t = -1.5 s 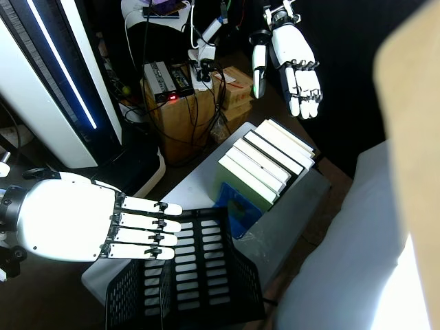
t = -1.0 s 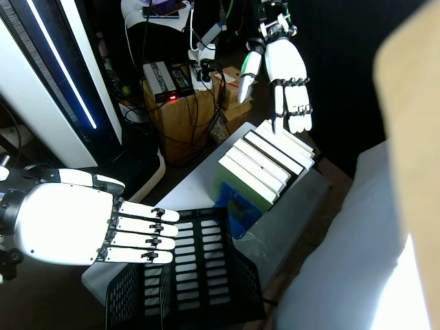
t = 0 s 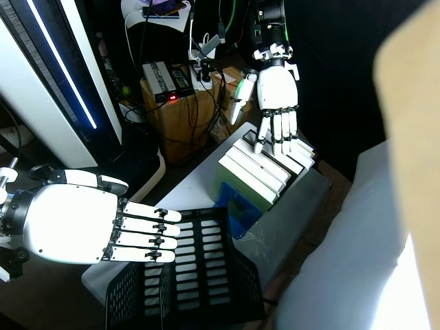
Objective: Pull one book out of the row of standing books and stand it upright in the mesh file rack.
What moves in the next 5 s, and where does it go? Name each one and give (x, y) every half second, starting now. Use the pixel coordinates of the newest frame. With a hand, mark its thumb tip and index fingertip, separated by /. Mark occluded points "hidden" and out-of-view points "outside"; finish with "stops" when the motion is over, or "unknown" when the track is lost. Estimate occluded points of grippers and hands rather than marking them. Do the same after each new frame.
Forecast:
beige hardcover book: (258, 165) (250, 162) (242, 159) (234, 156) (229, 154) stops
left robot hand: (128, 187)/(181, 217) (127, 189)/(179, 219) (125, 192)/(178, 221) (124, 194)/(176, 224) (122, 196)/(174, 225) (119, 198)/(171, 225) (116, 190)/(171, 207) (152, 167)/(195, 159) (182, 147)/(208, 131) (197, 137)/(222, 118) (205, 131)/(233, 111)
right robot hand: (232, 124)/(257, 152) (219, 115)/(244, 146) (206, 106)/(230, 140) (193, 97)/(217, 134) (183, 87)/(205, 125) (184, 82)/(204, 118) (214, 81)/(235, 107) (263, 78)/(307, 91) (279, 82)/(325, 91) (280, 82)/(323, 92) (284, 80)/(325, 89)

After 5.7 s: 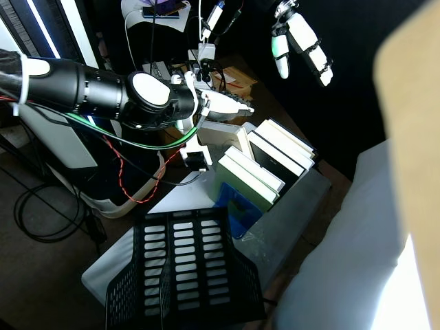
beige hardcover book: (228, 151) (228, 151) (228, 151) (227, 152) (227, 153) (227, 154) (228, 155) (230, 157) (232, 160) stops
left robot hand: (214, 124)/(244, 105) (214, 124)/(245, 102) (213, 130)/(244, 111) (212, 137)/(241, 120) (210, 139)/(238, 124) (210, 140)/(238, 125) (211, 141)/(237, 128) (210, 144)/(236, 131) (209, 148)/(236, 134) stops
right robot hand: (285, 78)/(325, 85) (287, 69)/(324, 78) (291, 66)/(329, 72) (296, 61)/(331, 68) (295, 60)/(331, 66) (294, 61)/(331, 67) (297, 61)/(336, 66) (301, 64)/(342, 69) (306, 67)/(348, 72) (310, 69)/(354, 75) (311, 70)/(356, 74)

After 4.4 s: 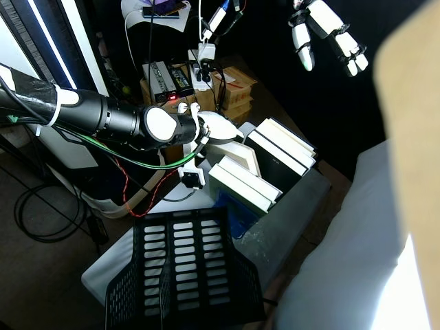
beige hardcover book: (233, 162) (233, 162) (234, 163) (234, 163) (236, 164) (242, 166) (248, 167) (259, 168) (273, 170) (279, 175) (270, 189)
left robot hand: (208, 151)/(236, 137) (208, 151)/(237, 137) (208, 151)/(237, 137) (208, 151)/(237, 138) (208, 148)/(236, 137) (212, 148)/(242, 136) (217, 148)/(247, 137) (226, 147)/(259, 136) (238, 146)/(277, 136) (251, 140)/(299, 138) (244, 148)/(299, 151)
right robot hand: (309, 69)/(353, 75) (311, 70)/(355, 74) (312, 70)/(357, 74) (313, 70)/(359, 74) (311, 71)/(357, 74) (312, 75)/(358, 79) (307, 82)/(350, 89) (301, 87)/(344, 95) (299, 89)/(341, 99) (297, 89)/(340, 100) (295, 90)/(338, 101)

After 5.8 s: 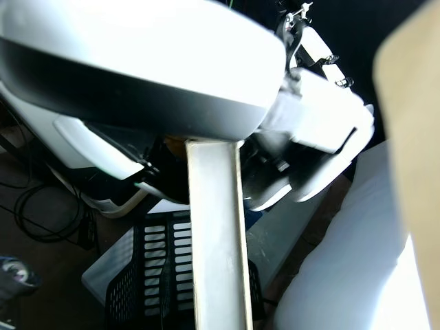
beige hardcover book: (219, 237) (197, 258) (182, 272) (194, 272) (207, 269) (213, 271) (218, 274) (217, 274) (209, 266) (201, 259) (206, 261)
left robot hand: (184, 198)/(251, 201) (168, 217)/(224, 224) (160, 230)/(209, 245) (176, 229)/(218, 243) (190, 227)/(230, 233) (199, 232)/(238, 237) (207, 240)/(245, 244) (213, 246)/(250, 250) (213, 250)/(253, 254) (213, 253)/(255, 258) (217, 234)/(258, 235)
right robot hand: (294, 95)/(336, 106) (291, 96)/(334, 108) (291, 96)/(334, 107) (291, 93)/(335, 103) (291, 91)/(336, 99) stops

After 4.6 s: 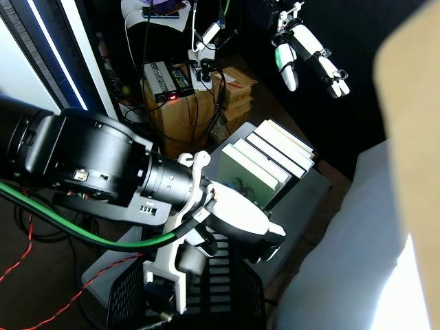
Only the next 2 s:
beige hardcover book: (199, 258) (207, 261) (215, 265) stops
left robot hand: (213, 254)/(256, 258) (218, 229)/(259, 229) (222, 204)/(262, 200) (213, 155)/(275, 165) (175, 131)/(242, 145)
right robot hand: (293, 91)/(337, 97) (292, 91)/(338, 97) (292, 91)/(338, 96) (292, 82)/(352, 85) (265, 71)/(329, 86)

